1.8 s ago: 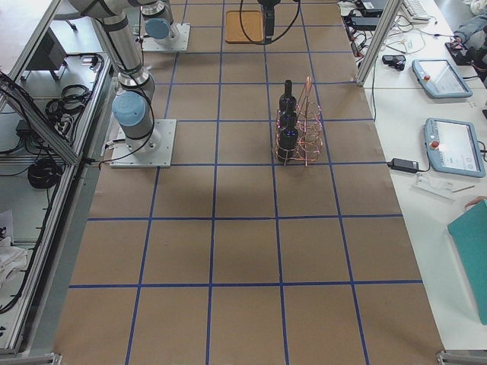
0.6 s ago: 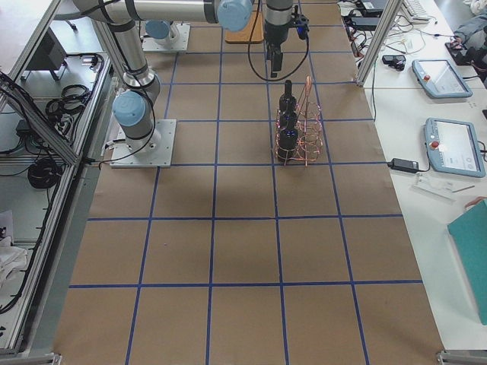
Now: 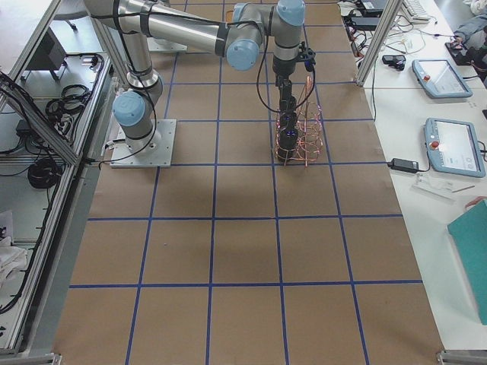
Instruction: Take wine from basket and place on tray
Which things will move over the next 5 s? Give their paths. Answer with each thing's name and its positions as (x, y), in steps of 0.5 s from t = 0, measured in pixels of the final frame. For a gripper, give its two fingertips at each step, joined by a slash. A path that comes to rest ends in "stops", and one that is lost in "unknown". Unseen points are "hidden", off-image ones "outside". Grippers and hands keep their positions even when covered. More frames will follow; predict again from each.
dark wine bottle: (287, 113) (287, 113) (287, 113) (287, 113) (287, 111) (281, 94) (272, 75) (259, 53) (247, 44) (240, 47) (239, 48)
robot's right gripper: (278, 86)/(282, 103) (285, 94)/(287, 111) (289, 99)/(291, 114) (289, 106)/(290, 113) (290, 103)/(291, 109) (289, 80)/(290, 85) (270, 47)/(271, 52) (257, 24)/(257, 29) (247, 23)/(246, 27) (239, 29)/(238, 33) (238, 30)/(236, 34)

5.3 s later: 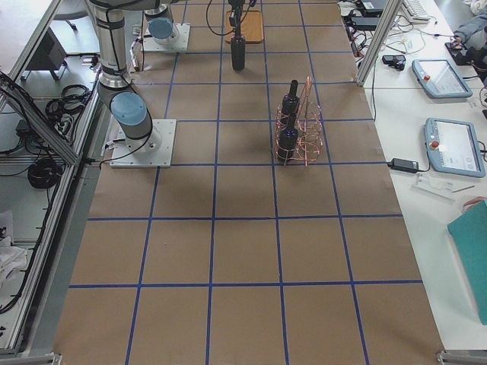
robot's left gripper: outside outside outside outside (244, 2)/(240, 11) (244, 16)/(241, 25) (243, 24)/(240, 32) (242, 27)/(239, 34) stops
robot's right gripper: (237, 30)/(235, 33) (240, 23)/(236, 31) (262, 24)/(260, 36) (255, 28)/(258, 42) (259, 33)/(262, 47) (263, 33)/(267, 47) stops

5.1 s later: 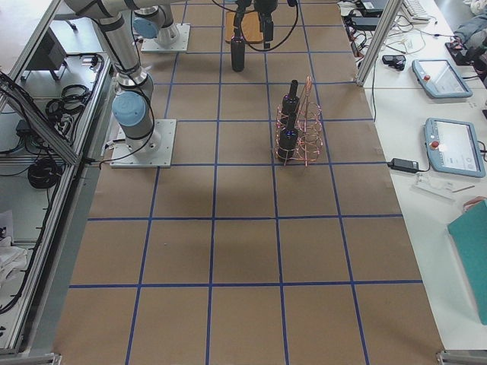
dark wine bottle: (237, 49) (242, 33) (247, 17) (251, 5) (249, 7) (248, 9) stops
robot's left gripper: (239, 29)/(236, 33) (241, 24)/(239, 28) outside outside outside outside outside outside outside outside outside

